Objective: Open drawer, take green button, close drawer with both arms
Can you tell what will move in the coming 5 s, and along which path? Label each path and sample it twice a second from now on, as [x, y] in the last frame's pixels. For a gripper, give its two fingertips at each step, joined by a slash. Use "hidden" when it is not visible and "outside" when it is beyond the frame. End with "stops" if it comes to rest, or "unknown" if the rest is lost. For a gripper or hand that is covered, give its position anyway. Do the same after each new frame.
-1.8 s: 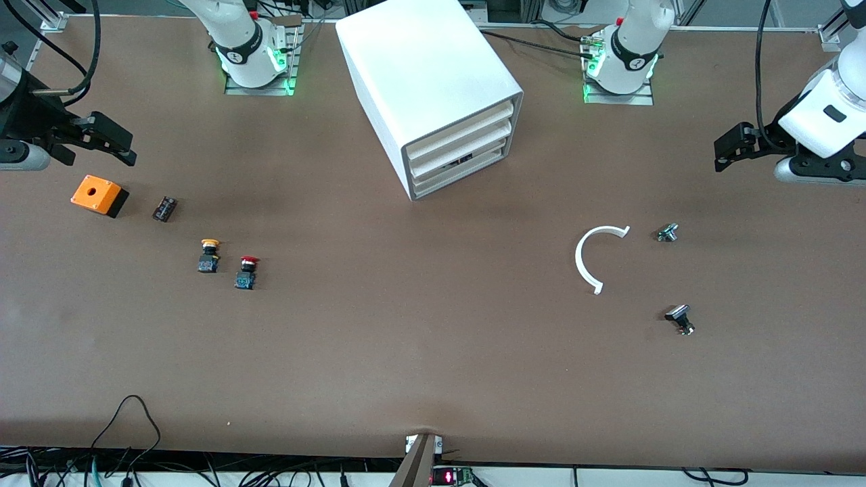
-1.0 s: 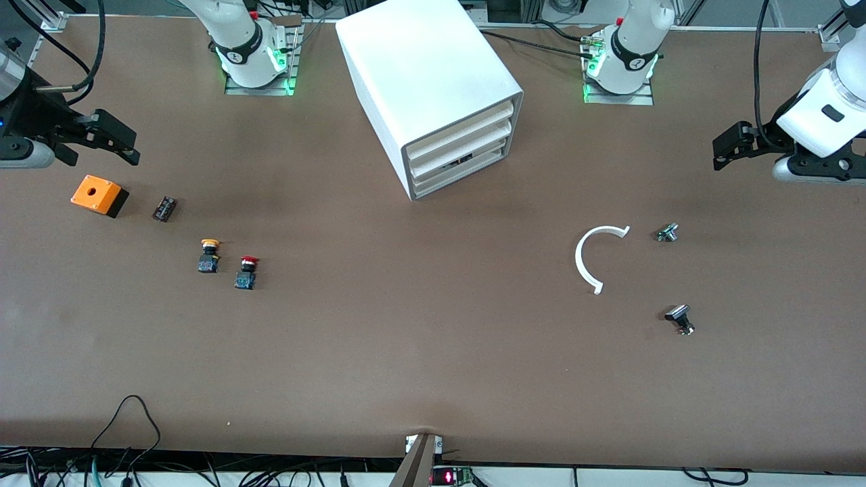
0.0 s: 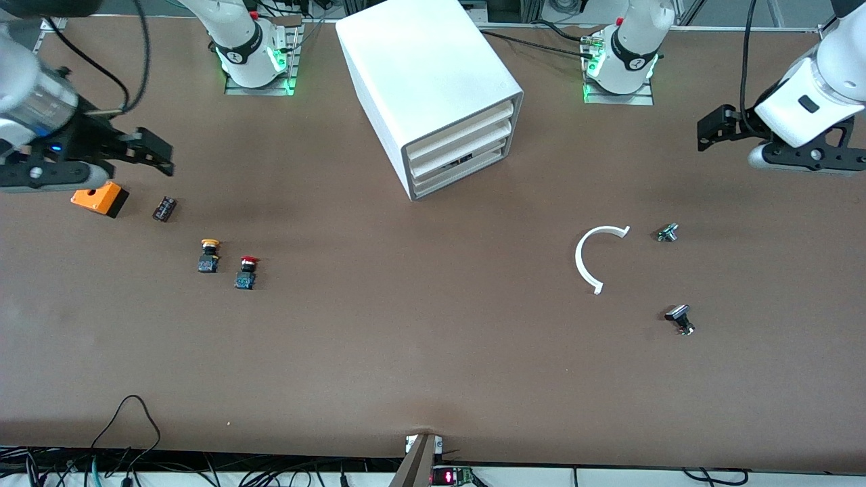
green push button: [460, 162] [460, 162] [460, 162] [460, 162] [460, 162] [460, 162] [460, 162] [460, 162] [463, 171] [470, 187] [479, 204]
white drawer: [437, 138] [437, 138] [437, 138] [437, 138] [437, 138] [437, 138] [437, 138] [437, 138] [442, 145] [452, 159] [462, 174]
robot's left gripper: [700, 146]/[756, 151] [648, 122]/[692, 131] [566, 159]/[590, 175] [527, 166]/[537, 184] [505, 165]/[507, 181] [488, 157]/[487, 169] [485, 149]/[484, 159] [481, 149]/[481, 152] [484, 155]/[484, 158] [497, 180]/[497, 182] [507, 200]/[507, 202]
robot's right gripper: [117, 174]/[171, 172] [194, 187]/[243, 190] [224, 194]/[272, 200] [245, 196]/[291, 204] [257, 206]/[302, 216] [278, 200]/[322, 212] [289, 194]/[331, 209] [302, 207]/[341, 228] [317, 227]/[354, 250] [357, 235]/[389, 262] [397, 228]/[427, 256]

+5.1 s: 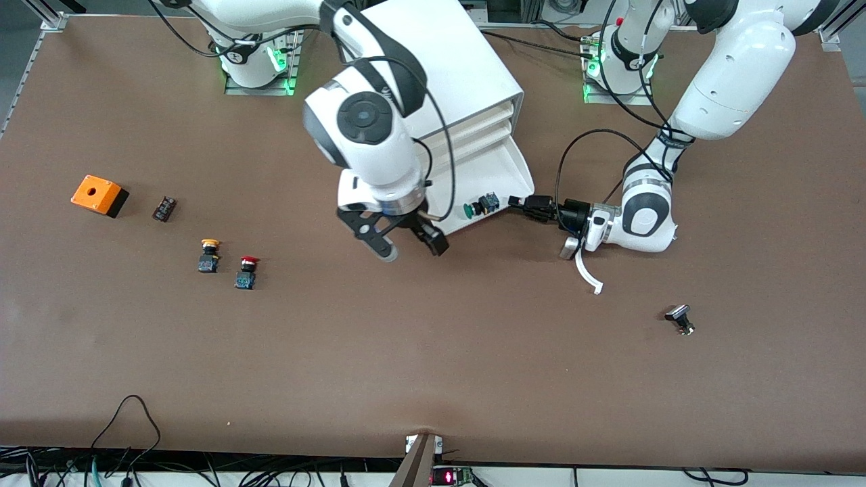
green push button: [480, 206] [480, 206] [480, 206] [480, 206] [480, 206] [480, 206] [478, 206] [450, 213] hidden hidden hidden
white drawer: [463, 176] [463, 176] [463, 176] [463, 176] [463, 176] [463, 176] [463, 176] [463, 176] [463, 176] [458, 169] [452, 159]
robot's left gripper: [508, 201]/[508, 204] [529, 215]/[530, 220] [558, 216]/[567, 220] [603, 235]/[628, 233] [622, 256]/[655, 245] [626, 251]/[662, 237] [598, 249]/[636, 232] [547, 257]/[579, 240] [513, 246]/[542, 230] [486, 230]/[516, 215] [469, 213]/[500, 200]
robot's right gripper: [403, 224]/[434, 252] [437, 199]/[467, 224] [456, 187]/[482, 212] [468, 185]/[493, 210] [473, 188]/[493, 208] [480, 194]/[490, 205] [476, 198]/[487, 210] [438, 215]/[454, 224] [372, 242]/[390, 245] [289, 275]/[306, 275] [279, 272]/[294, 273]

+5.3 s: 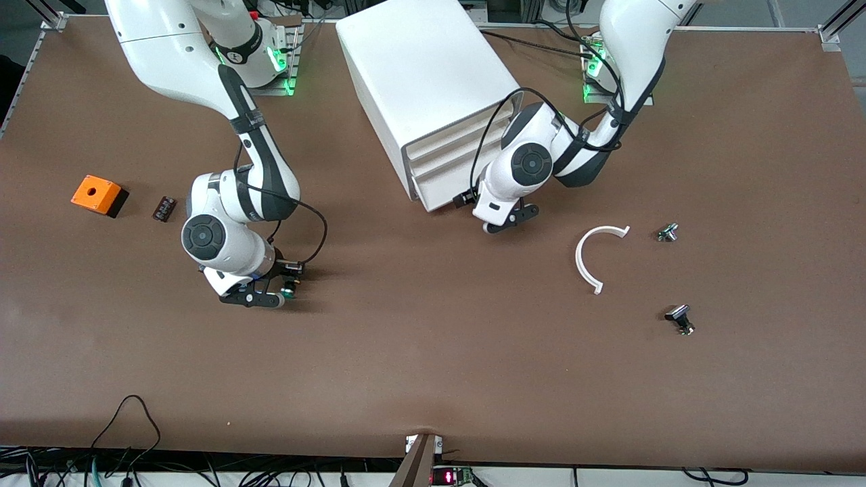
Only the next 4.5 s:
white drawer: [448, 153] [441, 143] stops
robot's left gripper: [462, 201]/[493, 188] [460, 187]/[490, 172] [459, 175]/[490, 162] [458, 174]/[489, 161] [454, 172]/[486, 159] [471, 207]/[503, 191] [540, 226]/[580, 210] [649, 234]/[701, 231] [758, 199]/[817, 202] [737, 171]/[795, 174]
robot's right gripper: [278, 272]/[296, 274] [242, 283]/[279, 287] [185, 269]/[227, 274] [117, 222]/[165, 225] [93, 162]/[149, 166] [82, 136]/[138, 144] [82, 146]/[136, 154] stops

